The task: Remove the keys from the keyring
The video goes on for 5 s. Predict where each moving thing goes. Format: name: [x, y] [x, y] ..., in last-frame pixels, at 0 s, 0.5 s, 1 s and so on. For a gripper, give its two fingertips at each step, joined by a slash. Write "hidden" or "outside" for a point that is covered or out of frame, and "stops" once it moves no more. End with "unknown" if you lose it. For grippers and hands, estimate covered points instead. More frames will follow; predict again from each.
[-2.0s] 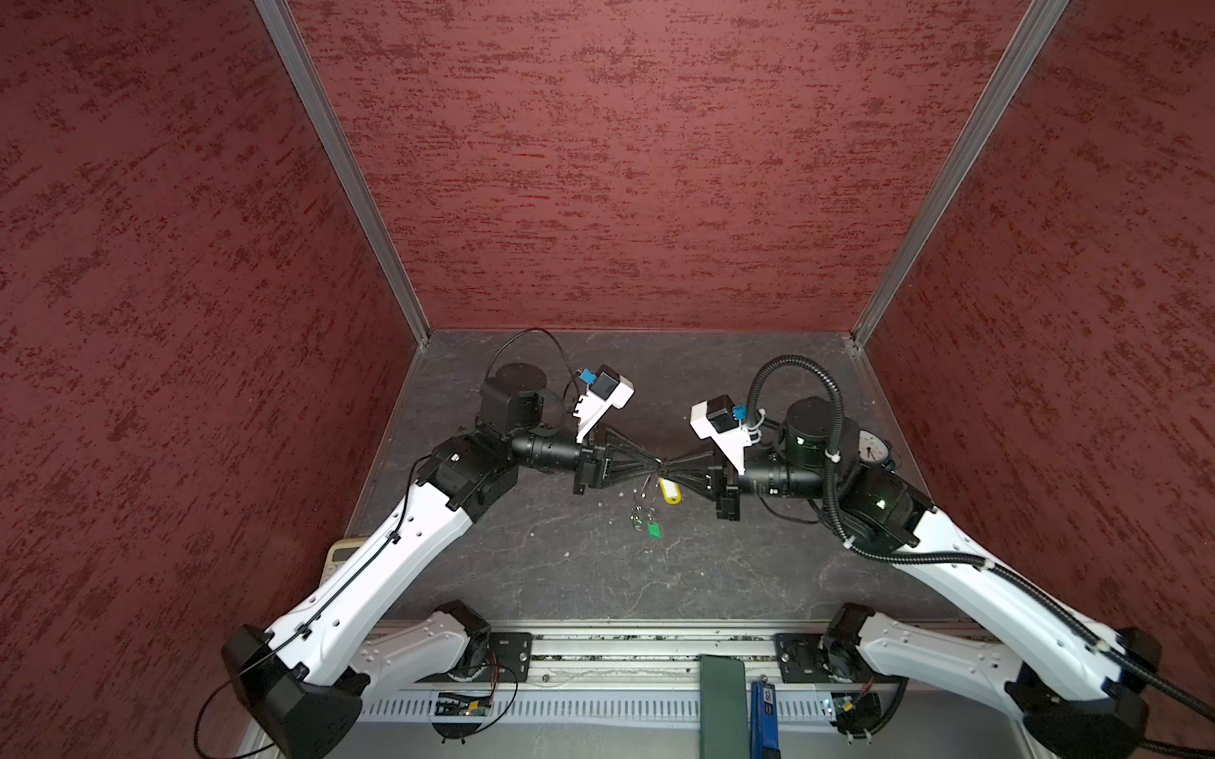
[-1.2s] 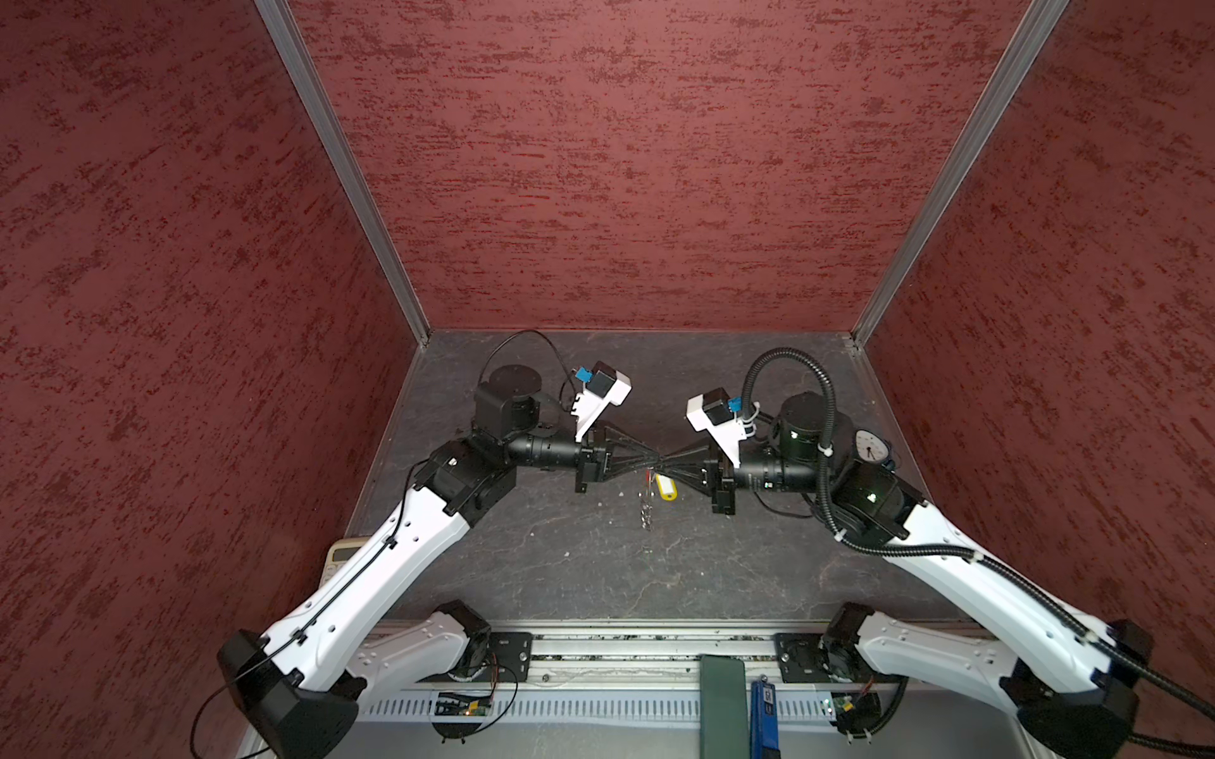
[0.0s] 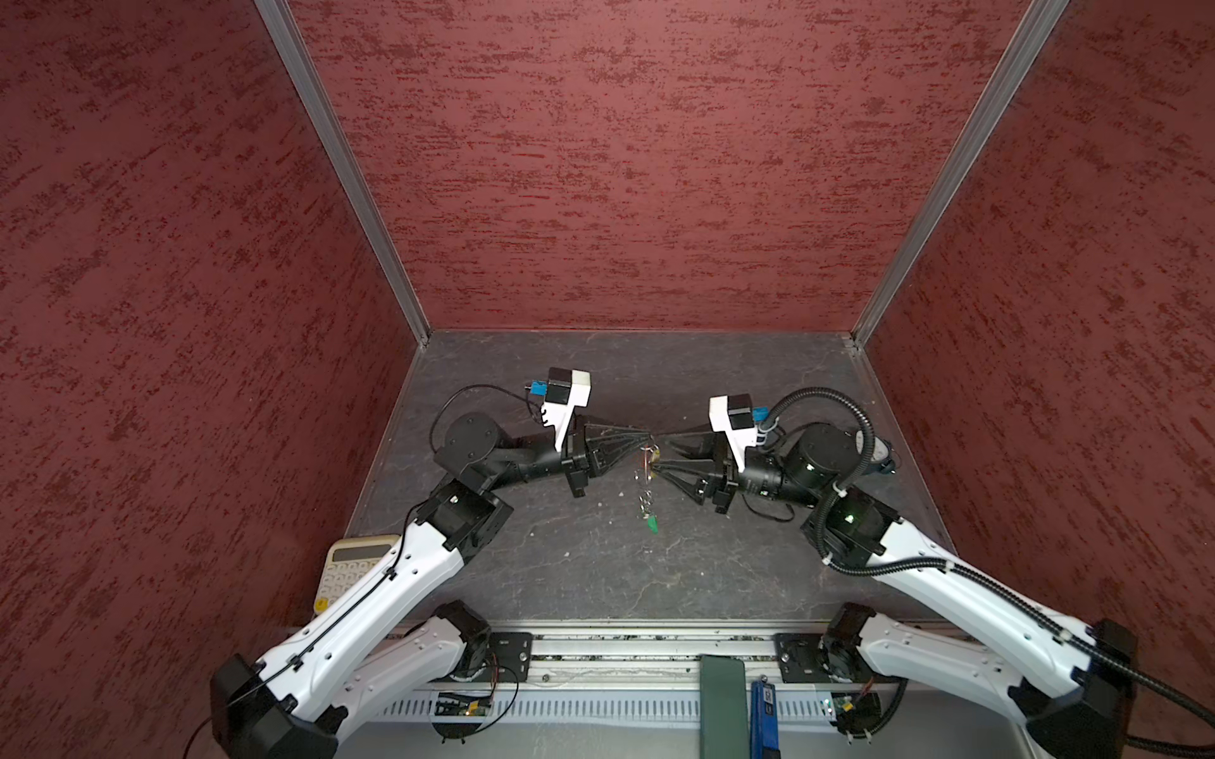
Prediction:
key with green tag: [651, 520] [626, 482] [632, 485] [642, 520] [619, 478] [621, 487] [630, 528] [652, 498] [644, 515] [649, 532] [647, 512]
robot's left gripper: [648, 435]/[649, 435] [647, 432]/[648, 433] [647, 432]/[647, 432] [646, 432]/[646, 433] [643, 435]/[643, 436] [642, 434]/[642, 434] [637, 423]/[643, 443] [632, 423]/[645, 452] [644, 454]/[647, 462] [648, 462]/[649, 463] [651, 465]/[652, 466]
robot's right gripper: [652, 464]/[656, 440] [652, 459]/[652, 459] [646, 459]/[646, 459] [660, 464]/[664, 441] [650, 445]/[652, 431] [643, 443]/[643, 438] [644, 443]/[644, 443] [656, 453]/[656, 453] [655, 461]/[655, 461] stops

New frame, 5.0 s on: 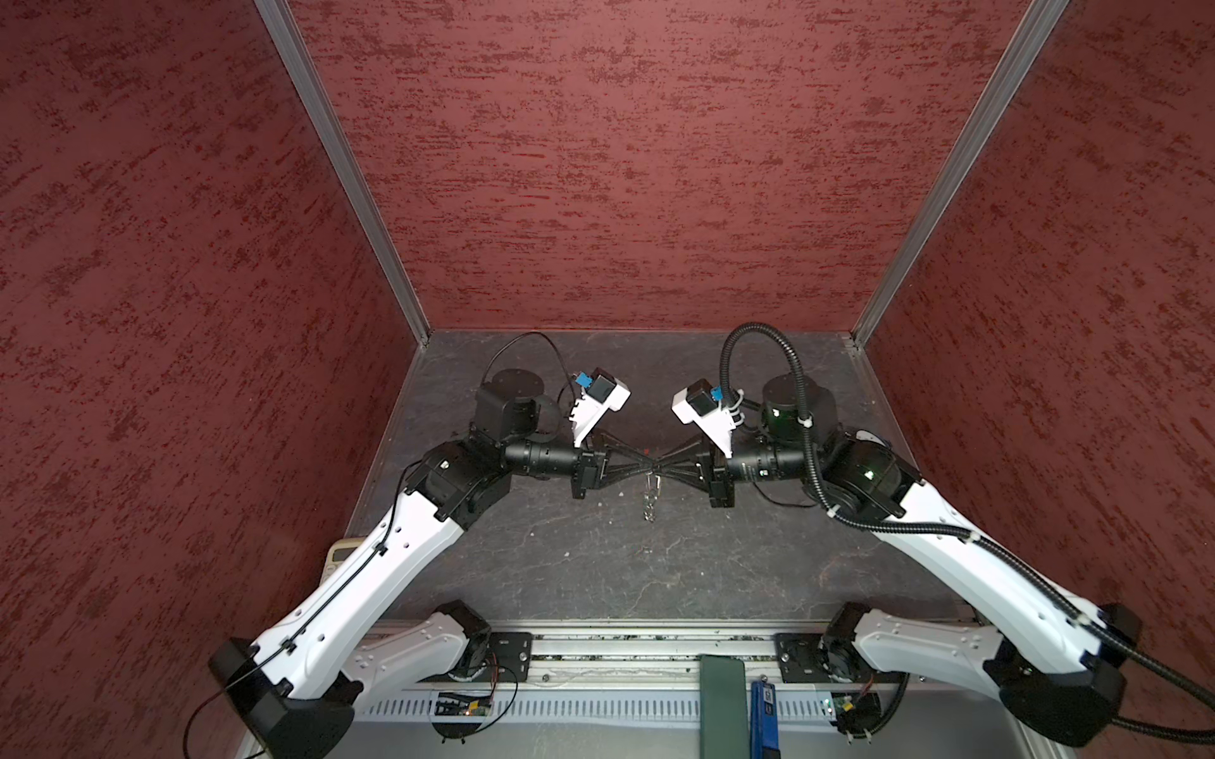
key with green tag: [647, 512] [633, 523] [639, 517] [643, 500] [642, 488] [633, 518] [629, 512] [619, 503] [630, 504] [640, 506] [628, 506]
robot's left gripper: [651, 465]/[652, 466] [648, 457]/[648, 457] [642, 440]/[642, 440] stops
robot's right gripper: [652, 468]/[652, 468] [654, 462]/[659, 444] [665, 463]/[668, 440] [660, 455]/[662, 433] [655, 447]/[656, 439] [654, 447]/[654, 446] [652, 450]/[652, 450] [649, 452]/[649, 452] [659, 457]/[661, 434] [646, 448]/[646, 440] [643, 449]/[643, 449]

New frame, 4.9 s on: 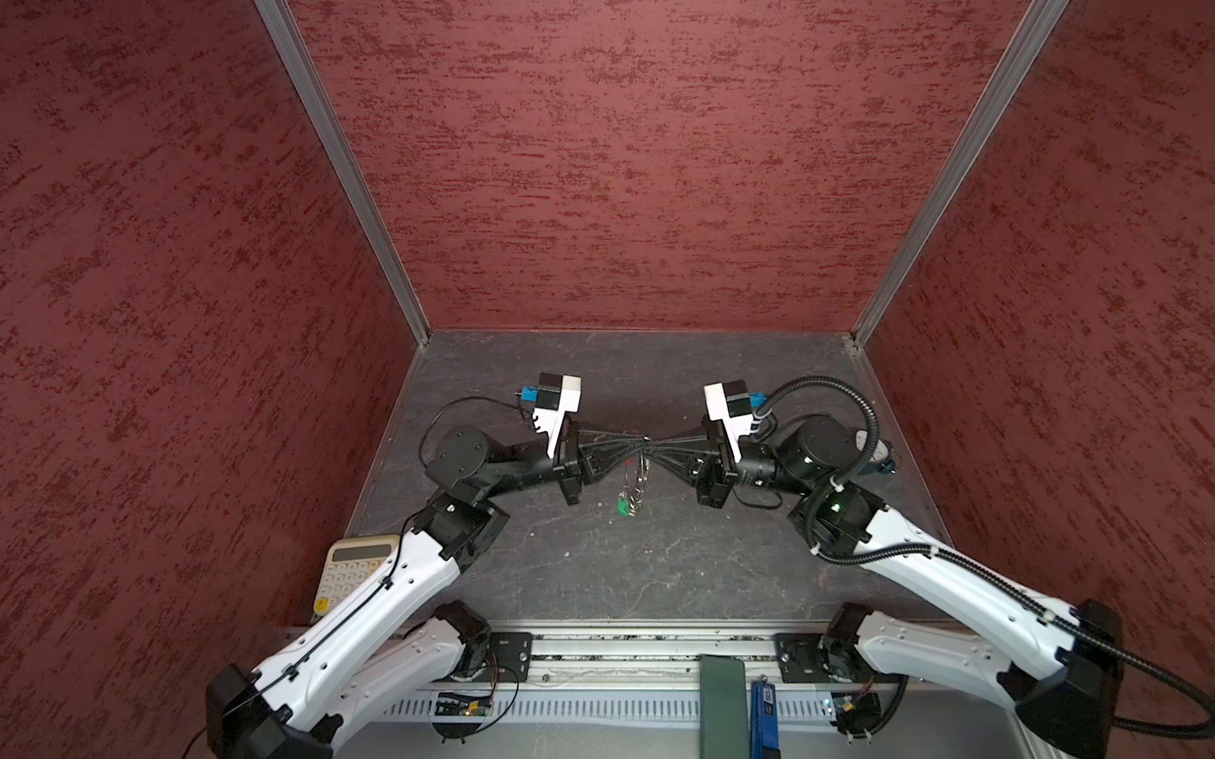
large metal keyring with red grip: [640, 474] [645, 479] [651, 484] [650, 494] [648, 504] [650, 504] [654, 500] [639, 494] stops
key with yellow tag: [645, 467] [653, 478] [660, 489] [660, 493] [659, 496] [660, 497] [662, 497] [650, 480] stops
key with green tag: [625, 505] [637, 508] [650, 512] [647, 523] [643, 534] [646, 534] [651, 529] [625, 529] [615, 524] stops
robot's left gripper: [643, 441]/[644, 441] [630, 433]/[636, 454] [630, 443]/[639, 458] [646, 467]/[650, 477] [651, 476]/[653, 481] [653, 479]/[654, 485] [655, 482]/[655, 483] [640, 463]/[640, 464] stops
robot's right gripper: [643, 448]/[643, 448] [646, 447]/[646, 447] [657, 473]/[657, 473] [656, 485]/[656, 485] [657, 487]/[657, 487] [657, 487]/[657, 487] [659, 487]/[659, 487] [657, 475]/[665, 454] [651, 474]/[658, 448] [652, 462]/[655, 443] [649, 465]/[651, 456]

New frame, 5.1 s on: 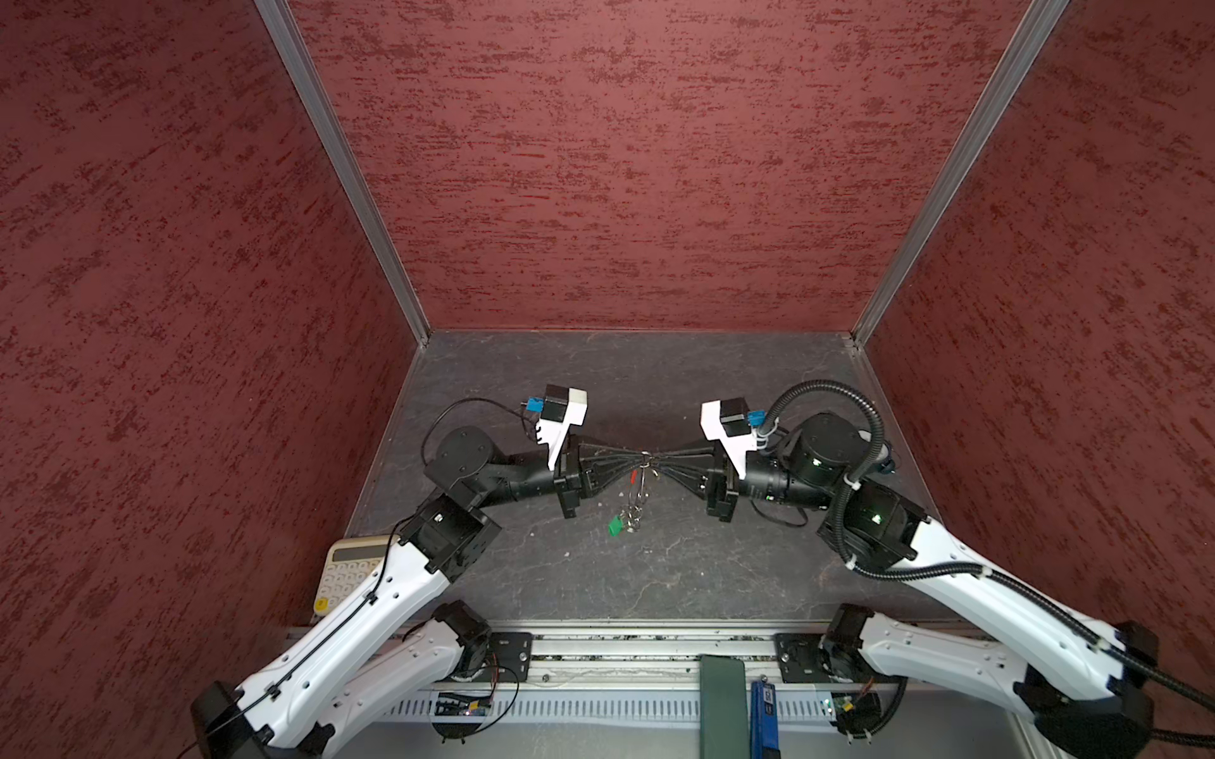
large metal keyring with red grip: [638, 490] [640, 486] [653, 482] [645, 482] [634, 474] [625, 474] [619, 480] [619, 473] [620, 474] [621, 472] [616, 458]
key with yellow tag: [651, 471] [653, 474] [657, 476] [652, 478] [649, 480] [674, 442] [680, 469] [689, 492] stops
key with green tag: [615, 524] [638, 522] [647, 503] [647, 508] [632, 514] [619, 512] [613, 512] [608, 516] [611, 509] [619, 501] [613, 489]
robot's left gripper: [642, 457]/[643, 457] [642, 457]/[643, 457] [642, 455]/[642, 455] [644, 451]/[644, 451] [638, 448]/[639, 448] [622, 448]/[622, 448] [615, 450]/[615, 451] [617, 449]/[617, 449] [617, 449]/[617, 449] [616, 446]/[616, 446] [611, 429]/[611, 429]
robot's right gripper: [650, 463]/[651, 459] [651, 467]/[652, 459] [653, 463]/[653, 463] [650, 466]/[650, 466] [651, 470]/[651, 470] [678, 432]/[678, 432] [682, 461]/[682, 461] [690, 487]/[690, 487] [692, 489]/[704, 490] [680, 444]/[700, 439] [629, 481]/[643, 454]

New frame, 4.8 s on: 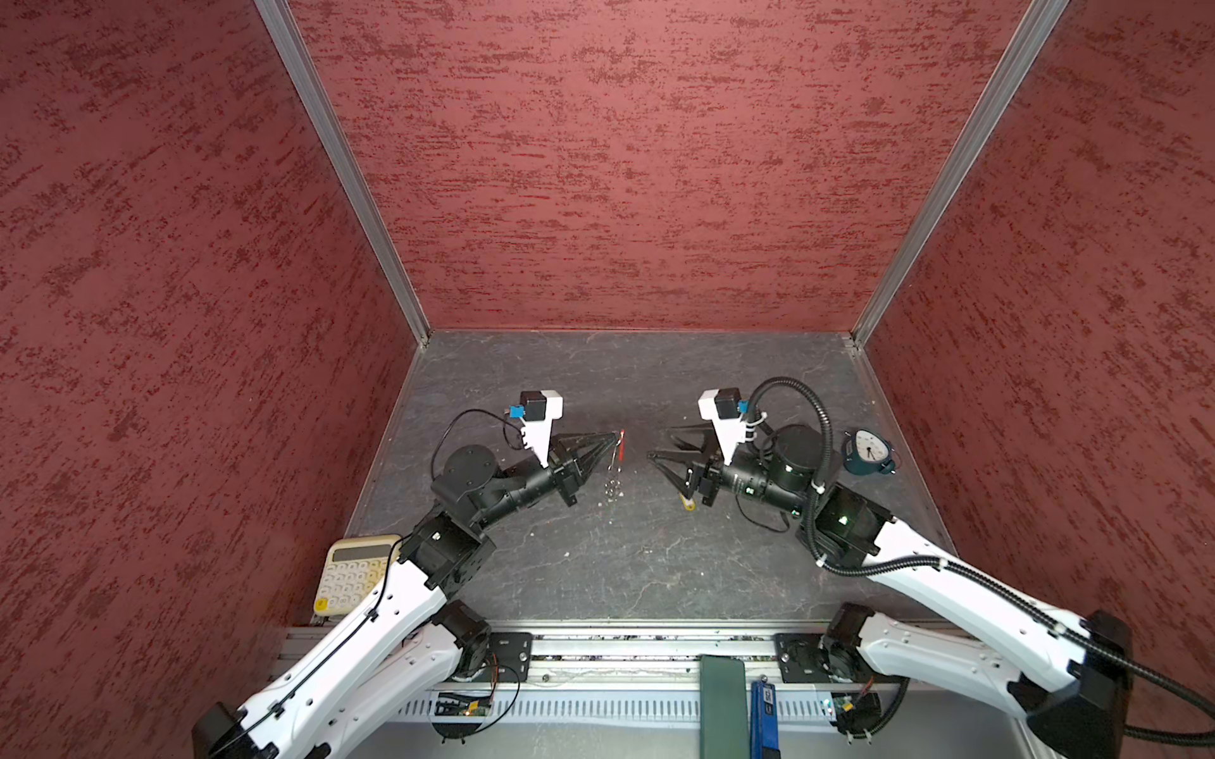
large metal keyring with red grip: [615, 463] [619, 448] [621, 441] [639, 427] [640, 456] [637, 450] [633, 437] [614, 412] [605, 410] stops
key with green tag: [609, 497] [619, 472] [617, 476] [658, 455] [645, 499] [635, 505] [628, 501] [619, 477] stops
robot's left gripper: [613, 436]/[613, 436] [611, 423]/[611, 423] [612, 423]/[612, 424] [597, 420]/[618, 438] [615, 448]/[626, 466] [630, 461]/[630, 463] [625, 432]/[626, 433] [608, 407]/[609, 408] [598, 406]/[600, 406] stops
robot's right gripper: [648, 455]/[662, 434] [606, 474]/[627, 448] [622, 450]/[626, 446] [646, 436]/[647, 434] [652, 464]/[652, 463] [649, 463]/[649, 461] [659, 446]/[667, 429] [669, 448]/[680, 430] [625, 485]/[638, 466] [614, 481]/[628, 463] [608, 468]/[619, 455]

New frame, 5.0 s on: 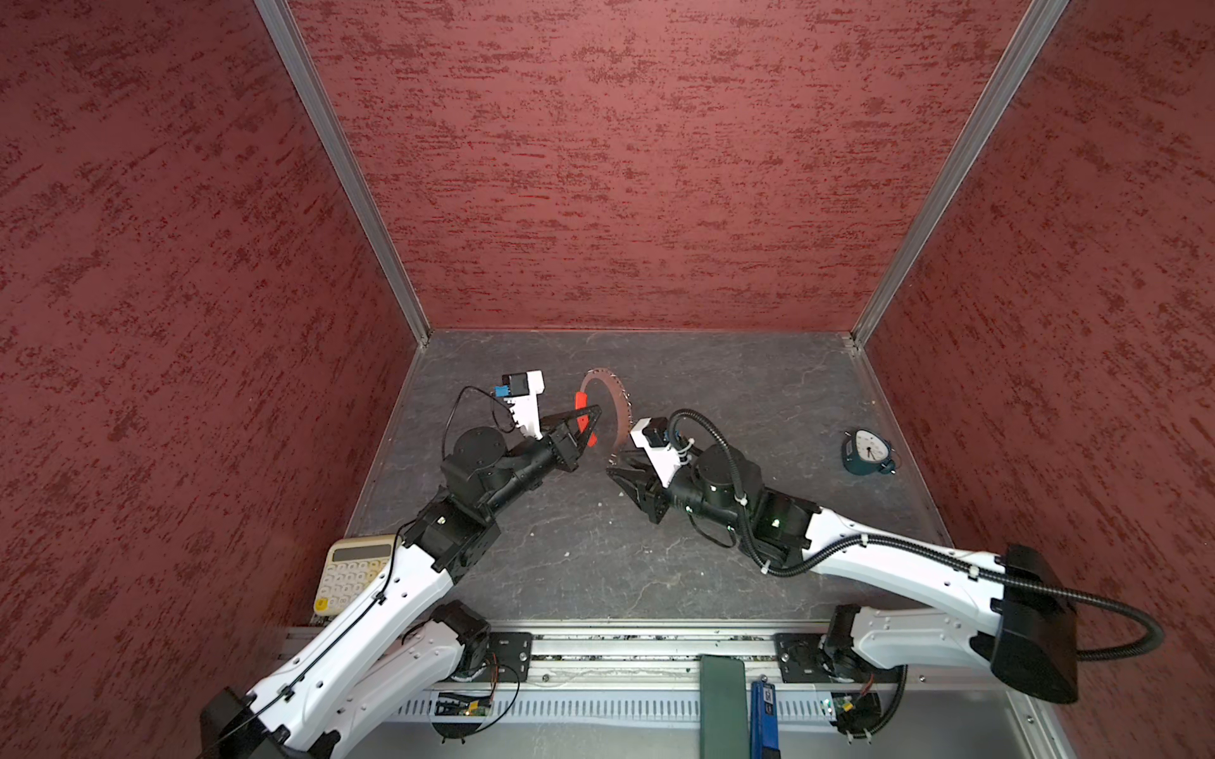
large metal keyring with red grip: [602, 410] [601, 409] [599, 409] [596, 410] [604, 418] [617, 452] [626, 487] [635, 503] [646, 512] [650, 511] [635, 503]
key with green tag: [617, 476] [615, 475] [613, 474] [615, 471] [630, 448] [642, 452] [643, 474] [640, 485] stops
robot's left gripper: [597, 409]/[598, 409] [595, 409]/[597, 409] [592, 408]/[593, 408] [587, 407]/[588, 407] [587, 419]/[602, 418] [590, 429]/[606, 437] [628, 448]/[632, 460] [642, 460]/[644, 466] stops
robot's right gripper: [609, 470]/[620, 456] [613, 458]/[615, 456] [612, 460]/[612, 460] [613, 458]/[613, 458] [631, 435]/[631, 435] [656, 433]/[656, 433] [652, 468]/[652, 468] [649, 469]/[649, 469] [648, 469]/[648, 469] [648, 468]/[648, 468] [660, 469]/[662, 449]

